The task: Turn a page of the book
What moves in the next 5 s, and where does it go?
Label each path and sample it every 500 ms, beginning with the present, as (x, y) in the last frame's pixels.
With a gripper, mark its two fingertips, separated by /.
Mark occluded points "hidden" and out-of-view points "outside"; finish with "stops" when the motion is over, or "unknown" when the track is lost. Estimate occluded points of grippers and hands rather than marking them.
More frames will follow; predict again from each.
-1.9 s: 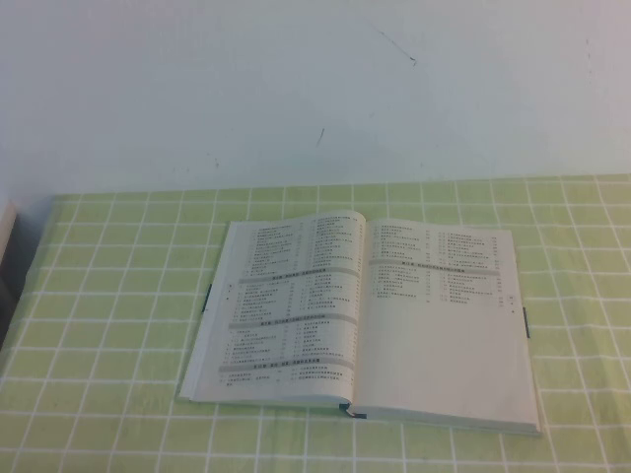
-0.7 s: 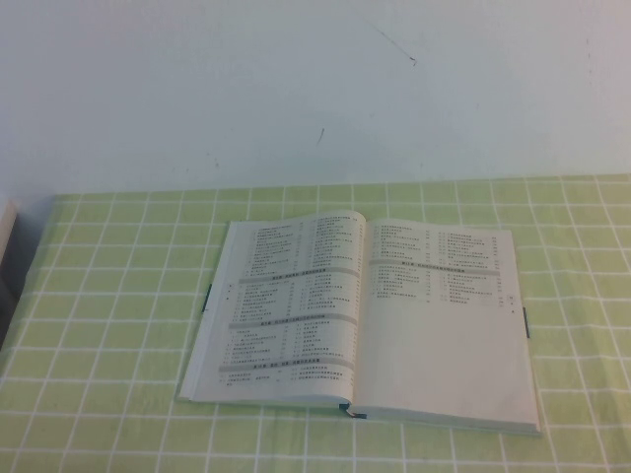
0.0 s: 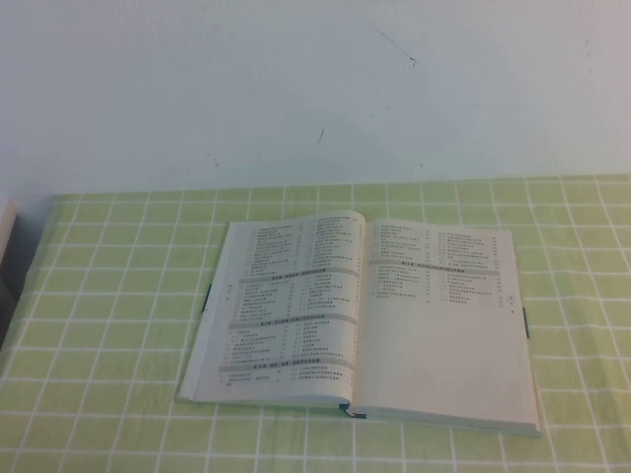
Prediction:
robot's left gripper: outside outside (32, 388)/(32, 388) (63, 324)/(63, 324) (150, 242)/(150, 242) (213, 258)/(213, 258) (323, 256)/(323, 256) (332, 313)/(332, 313) stops
robot's right gripper: outside outside outside outside (628, 296)/(628, 296) (607, 280)/(607, 280) (527, 297)/(555, 286) (499, 303)/(528, 302) (491, 309)/(519, 313) (486, 307)/(511, 311) (477, 297)/(501, 304)

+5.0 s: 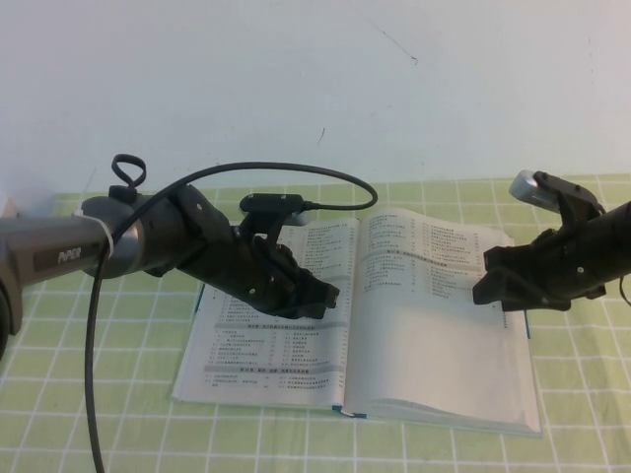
printed book page: (437, 312) (433, 310) (427, 304) (424, 308) stops
robot's left gripper: (328, 314)/(328, 314) (328, 314)/(328, 314) (320, 301)/(320, 301) (321, 245)/(321, 245) (417, 298)/(417, 298) (494, 360)/(494, 360) (462, 376)/(462, 376) (447, 374)/(447, 374) stops
robot's right gripper: (477, 297)/(501, 304) (472, 298)/(496, 305) (455, 289)/(476, 298) (447, 284)/(468, 293) (447, 289)/(466, 297) (447, 289)/(466, 297) (446, 293)/(464, 300) (479, 293)/(492, 298) (512, 314)/(512, 314) (508, 324)/(508, 324) (500, 321)/(500, 321)

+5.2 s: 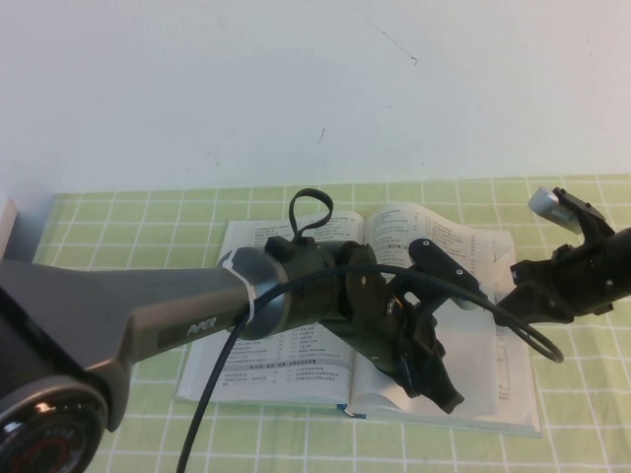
printed book page: (426, 311) (426, 305) (423, 302) (420, 300) (418, 299) (418, 299) (419, 300) (418, 300) (418, 300) (402, 263) (360, 250)
robot's left gripper: (446, 374)/(446, 374) (449, 335)/(449, 335) (459, 356)/(459, 356) (577, 435)/(577, 435) (534, 401)/(534, 402) (522, 416)/(522, 416) (466, 398)/(466, 398) (492, 456)/(492, 456) (461, 422)/(461, 422) (443, 362)/(443, 362) (384, 347)/(384, 347)
robot's right gripper: (497, 319)/(497, 319) (482, 313)/(482, 313) (480, 313)/(480, 313) (468, 313)/(468, 313) stops

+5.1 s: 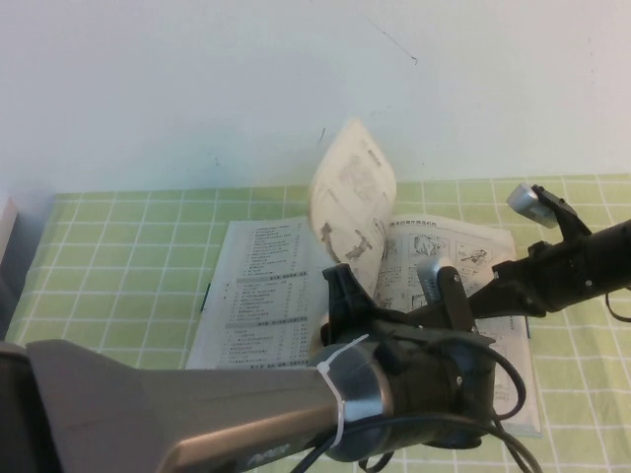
printed book page: (350, 248) (319, 281) (300, 301) stops
robot's left gripper: (368, 343)/(368, 343) (338, 372)/(338, 372) (306, 355)/(306, 355) (309, 288)/(309, 288) (212, 303)/(212, 303) (103, 395)/(103, 395) (89, 428)/(89, 428) stops
robot's right gripper: (469, 313)/(469, 313) (505, 303)/(505, 303) (553, 285)/(553, 285) outside outside outside outside outside outside outside outside

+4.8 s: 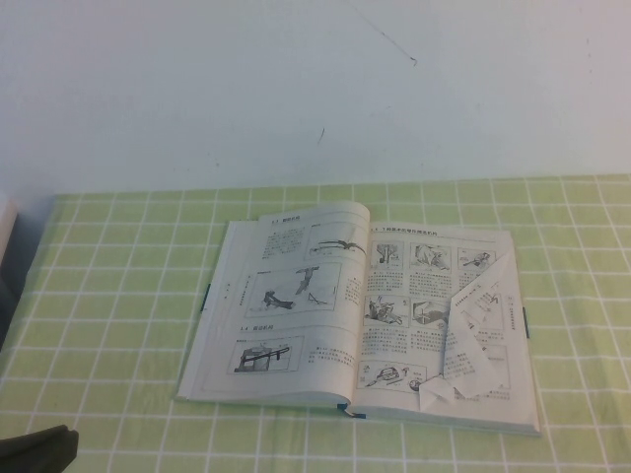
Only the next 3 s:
robot's left gripper: (89, 428)/(89, 428) (89, 428)/(89, 428) (88, 403)/(88, 403) outside outside stops

